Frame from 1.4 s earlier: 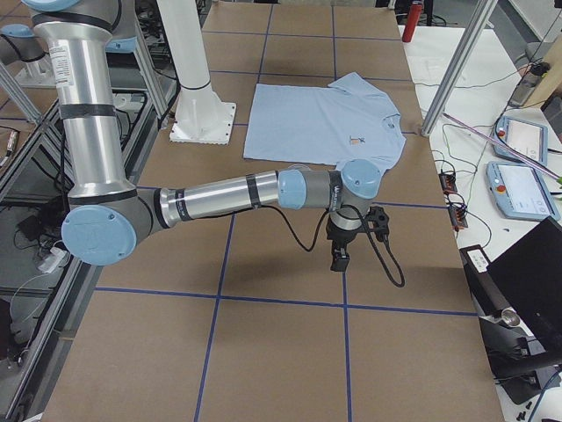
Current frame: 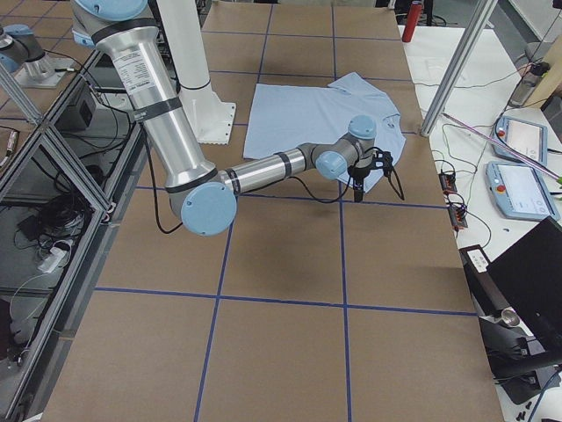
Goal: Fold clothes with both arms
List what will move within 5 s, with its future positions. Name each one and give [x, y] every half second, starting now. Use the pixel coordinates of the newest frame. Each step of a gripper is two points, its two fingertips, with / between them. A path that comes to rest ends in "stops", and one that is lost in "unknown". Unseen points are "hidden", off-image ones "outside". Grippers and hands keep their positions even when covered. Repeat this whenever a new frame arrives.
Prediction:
robot's left gripper: outside outside outside outside outside outside outside [340, 12]/[336, 18] [352, 41]/[351, 47] [354, 63]/[355, 70] [353, 72]/[354, 77]
robot's right gripper: [355, 181]/[356, 201] [365, 180]/[362, 198] [367, 183]/[365, 195] [365, 188]/[365, 189] [363, 173]/[363, 173] [359, 129]/[359, 129] [359, 116]/[358, 119] [351, 101]/[347, 117] [332, 98]/[328, 120] [324, 105]/[319, 128] [323, 107]/[318, 130]

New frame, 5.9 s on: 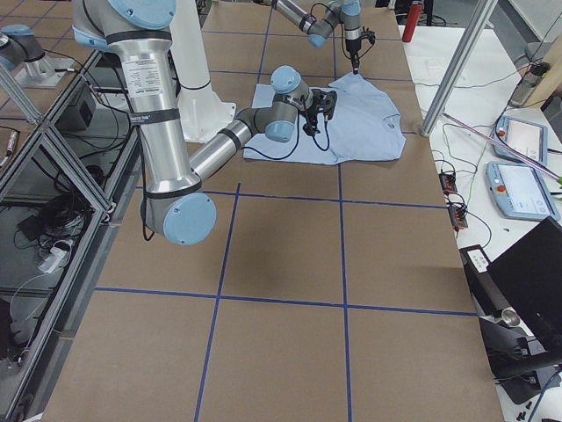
robot's left gripper: [355, 76]/[355, 76] [355, 91]/[355, 91] [357, 102]/[357, 102] [338, 97]/[342, 99] [320, 85]/[325, 85] [319, 81]/[324, 81] [319, 81]/[324, 80] [319, 80]/[324, 80] [309, 73]/[314, 74] [272, 74]/[277, 81] [255, 80]/[259, 88]
robot's right gripper: [324, 109]/[319, 132] [324, 110]/[319, 133] [325, 113]/[319, 136] [316, 115]/[309, 136] [278, 123]/[269, 138] [258, 141]/[247, 153] [250, 150]/[240, 161] [247, 154]/[242, 159] [244, 150]/[244, 150] [246, 142]/[246, 142] [247, 143]/[247, 144]

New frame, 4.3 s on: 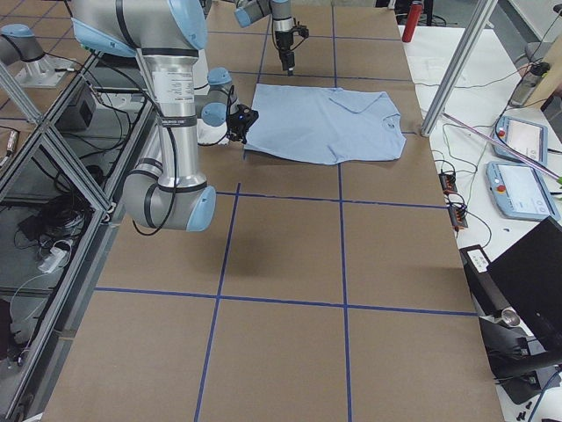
light blue t-shirt: [323, 124] [323, 124] [323, 125] [323, 125] [323, 125] [323, 125] [323, 125] [325, 126] [327, 128] [331, 128] [340, 128]
robot's left gripper: [284, 73]/[289, 78] [258, 78]/[262, 86] [252, 83]/[256, 90] [253, 84]/[256, 90] [254, 84]/[257, 90] [255, 87]/[256, 90] [254, 87]/[254, 87] [250, 82]/[250, 82] [253, 78]/[253, 78] [296, 78]/[296, 78] [329, 78]/[329, 79]
robot's right gripper: [245, 143]/[245, 143] [247, 142]/[247, 143] [247, 145]/[247, 145] [247, 146]/[247, 146] [247, 146]/[247, 146] [247, 146]/[247, 146] [248, 147]/[247, 147] [241, 148]/[241, 148] [246, 146]/[245, 147] [301, 145]/[301, 145] [346, 154]/[346, 155]

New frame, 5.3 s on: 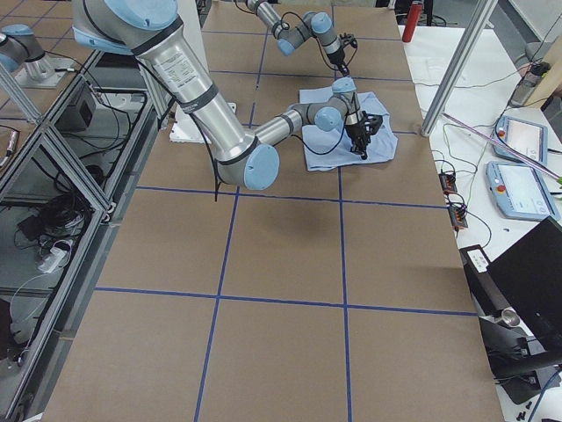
light blue t-shirt: [347, 128] [350, 128] [352, 128] [352, 128] [352, 128] [352, 128] [352, 128] [329, 134] [308, 139] [300, 140] [294, 142]
robot's left gripper: [348, 81]/[348, 81] [363, 83]/[363, 83] [366, 85]/[366, 85] [362, 82]/[364, 84] [354, 81]/[355, 82] [352, 81]/[354, 83] [352, 82]/[353, 83] [351, 82]/[353, 84] [343, 84]/[345, 85] [318, 85]/[320, 87] [300, 90]/[303, 93]
robot's right gripper: [365, 159]/[365, 159] [381, 158]/[381, 159] [382, 155]/[382, 157] [375, 148]/[371, 156] [337, 157]/[331, 168] [325, 158]/[317, 169] [322, 164]/[320, 167] [304, 153]/[303, 154] [243, 142]/[242, 143] [233, 135]/[228, 144] [273, 130]/[261, 147]

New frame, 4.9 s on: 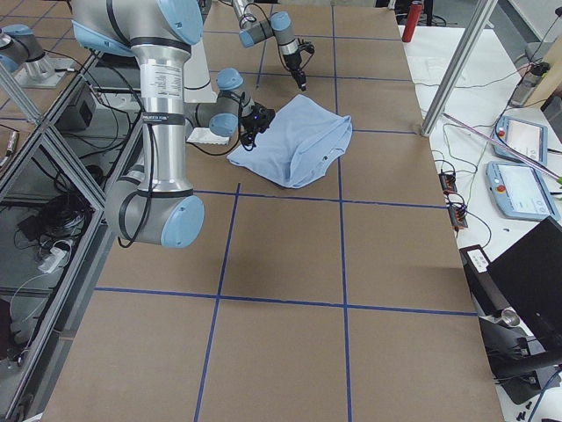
light blue t-shirt: [294, 142] [294, 142] [294, 142] [294, 142] [301, 138] [315, 131] [329, 123] [335, 120] stops
robot's left gripper: [302, 89]/[305, 92] [297, 93]/[299, 96] [297, 96]/[300, 99] [298, 97]/[300, 99] [301, 96]/[301, 96] [332, 79]/[332, 79] [370, 86]/[370, 86] [380, 83]/[380, 83] [366, 72]/[367, 72] stops
robot's right gripper: [266, 129]/[254, 146] [285, 133]/[273, 151] [286, 138]/[274, 154] [286, 137]/[274, 154] [286, 136]/[274, 153] [289, 136]/[277, 153] [294, 133]/[282, 150] [297, 133]/[286, 149] [298, 126]/[292, 138] [289, 125]/[287, 134] [289, 130]/[289, 137]

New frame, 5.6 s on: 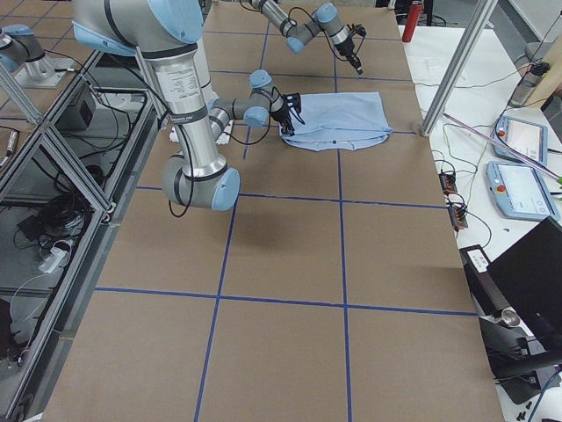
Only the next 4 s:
robot's left gripper: [360, 75]/[361, 75] [359, 75]/[360, 76] [359, 75]/[359, 76] [359, 75]/[359, 76] [358, 76]/[359, 76] [357, 77]/[358, 77] [352, 75]/[353, 76] [346, 69]/[348, 70] [345, 69]/[347, 70]
robot's right gripper: [293, 132]/[293, 135] [294, 130]/[294, 130] [286, 138]/[286, 138] [282, 136]/[282, 138] [290, 129]/[287, 139] [294, 129]/[287, 139] [289, 131]/[280, 143] [289, 133]/[279, 144] [286, 136]/[281, 141]

